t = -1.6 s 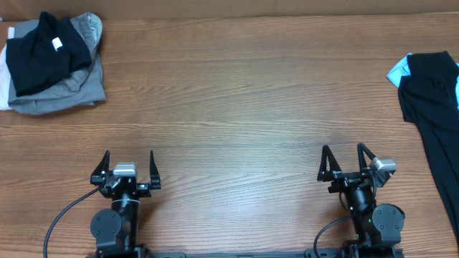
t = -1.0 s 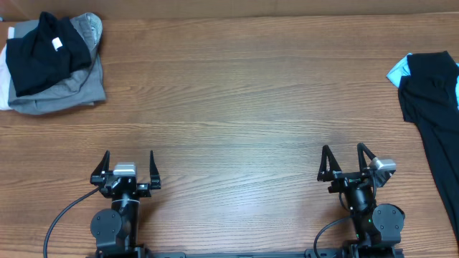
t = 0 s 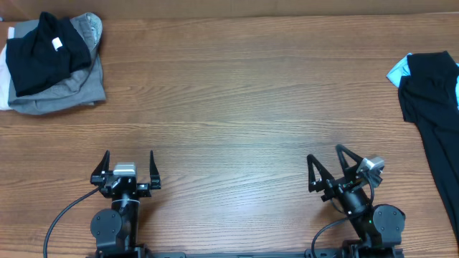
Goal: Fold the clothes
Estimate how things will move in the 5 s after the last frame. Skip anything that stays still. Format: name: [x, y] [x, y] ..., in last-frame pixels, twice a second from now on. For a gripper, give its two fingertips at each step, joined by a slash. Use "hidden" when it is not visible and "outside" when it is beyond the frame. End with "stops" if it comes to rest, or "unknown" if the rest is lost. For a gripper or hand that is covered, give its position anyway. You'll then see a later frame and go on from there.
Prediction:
black shirt: [443, 118] [443, 118] [443, 118] [443, 118] [443, 118] [443, 118] [443, 118] [435, 108] [384, 92] [288, 89] [250, 88]
robot's right gripper: [310, 156]/[338, 146] [319, 154]/[348, 137] [368, 82]/[412, 89] [393, 74]/[430, 85] [401, 86]/[433, 99] [400, 84]/[425, 97] [413, 92]/[414, 92] [430, 71]/[430, 71] [319, 16]/[319, 16] [186, 65]/[207, 58] [264, 58]/[298, 61]

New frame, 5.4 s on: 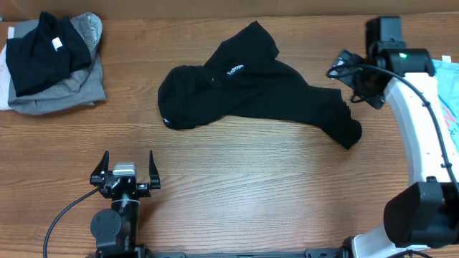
robot's left gripper: [109, 153]/[149, 152] [104, 155]/[145, 152] [117, 139]/[162, 149] [122, 109]/[164, 121] [159, 111]/[183, 109] [134, 126]/[165, 120] [141, 134]/[171, 129] [148, 121]/[178, 122] [149, 113]/[179, 114] [170, 114]/[171, 114] [170, 113]/[171, 113]
robot's right gripper: [333, 75]/[364, 94] [338, 83]/[361, 109] [337, 83]/[359, 110] [336, 83]/[358, 110] [335, 84]/[357, 111] [336, 84]/[357, 110] [336, 83]/[357, 110] [336, 83]/[357, 110] [337, 85]/[356, 109] [337, 84]/[358, 110] [338, 67]/[366, 86]

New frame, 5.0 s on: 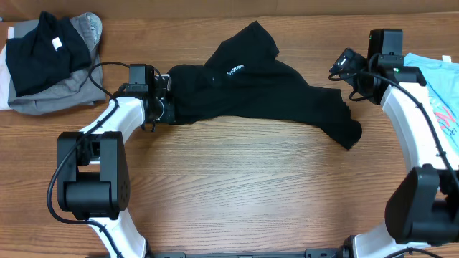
black shirt: [254, 87] [254, 87] [254, 87] [254, 87] [254, 88] [255, 88] [255, 89] [256, 89] [258, 89] [253, 100] [244, 119]
robot's left gripper: [170, 113]/[171, 113] [170, 113]/[171, 113] [171, 112]/[171, 112] [171, 112]/[171, 112] [169, 116]/[170, 116] [169, 117]/[169, 117] [169, 117]/[169, 117] [169, 117]/[169, 117] [165, 117]/[165, 117] [145, 86]/[145, 86] [111, 82]/[111, 82]
robot's right gripper: [338, 67]/[366, 86] [332, 82]/[354, 92] [337, 95]/[340, 96] [343, 90]/[343, 90] [351, 90]/[351, 90] [328, 99]/[347, 109] [325, 106]/[338, 112] [332, 112]/[332, 112] [344, 105]/[344, 105] [375, 92]/[375, 92] [411, 94]/[411, 94]

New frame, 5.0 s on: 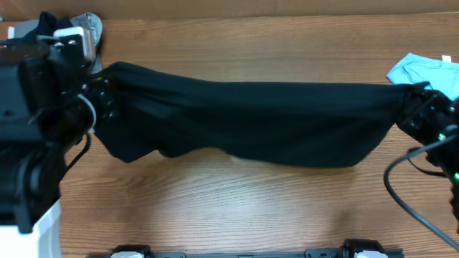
black shirt: [244, 119] [245, 105] [246, 94] stops
robot's left gripper: [111, 82]/[111, 82] [104, 54]/[104, 54] [144, 23]/[159, 19] [138, 65]/[171, 58] [123, 86]/[160, 75] [97, 100]/[141, 86] [127, 124]/[164, 113] [160, 142]/[192, 135] [170, 148]/[201, 141] [178, 152]/[203, 147] [190, 151]/[190, 151]
robot's right gripper: [411, 94]/[411, 94] [407, 69]/[407, 69] [348, 39]/[360, 49] [339, 60]/[370, 79] [343, 74]/[373, 95] [365, 94]/[400, 119] [361, 97]/[393, 122] [362, 89]/[394, 114] [361, 91]/[393, 115] [359, 95]/[391, 119] [350, 112]/[375, 128]

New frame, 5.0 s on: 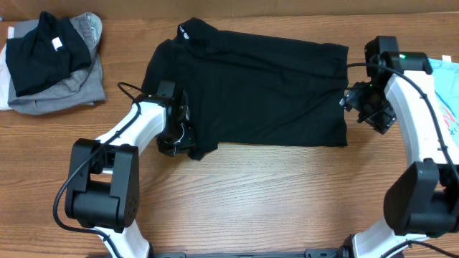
black shirt: [247, 91] [247, 91] [243, 96] [242, 96] [249, 88] [252, 106] [241, 94] [230, 82] [237, 87] [255, 104] [264, 112]
robot's left gripper: [190, 151]/[190, 151] [190, 152]/[190, 152] [187, 159]/[188, 159] [180, 165]/[181, 165] [154, 95]/[154, 95] [122, 47]/[123, 47] outside [117, 28]/[118, 28] [168, 108]/[168, 108] [180, 145]/[180, 145] [189, 194]/[189, 194]
robot's right gripper: [350, 112]/[375, 128] [333, 135]/[348, 145] [329, 144]/[341, 152] [335, 154]/[335, 154] [385, 82]/[385, 82] [428, 39]/[428, 39] outside [384, 34]/[384, 34] [366, 108]/[366, 108] [389, 131]/[389, 131] [384, 159]/[384, 159]

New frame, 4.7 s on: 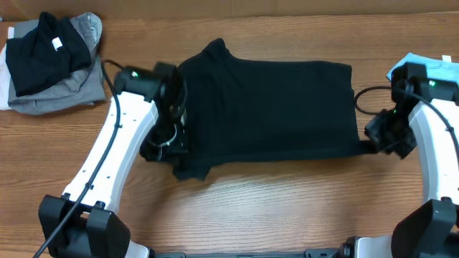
robot's left gripper: [178, 166]/[178, 166] [197, 190]/[198, 190] [199, 160]/[201, 160] [194, 140]/[198, 140] [191, 127]/[205, 127] [165, 78]/[199, 80] [185, 41]/[214, 47] [189, 61]/[216, 68] [195, 70]/[212, 75] [202, 70]/[202, 70] [202, 70]/[202, 70]
robot's right gripper: [381, 150]/[381, 150] [386, 156]/[386, 156] [380, 142]/[380, 142] [370, 140]/[371, 141] [352, 120]/[372, 141] [357, 85]/[387, 106] [348, 84]/[378, 102] [346, 86]/[377, 103] [345, 79]/[375, 96] [343, 51]/[374, 62] [335, 68]/[363, 75]

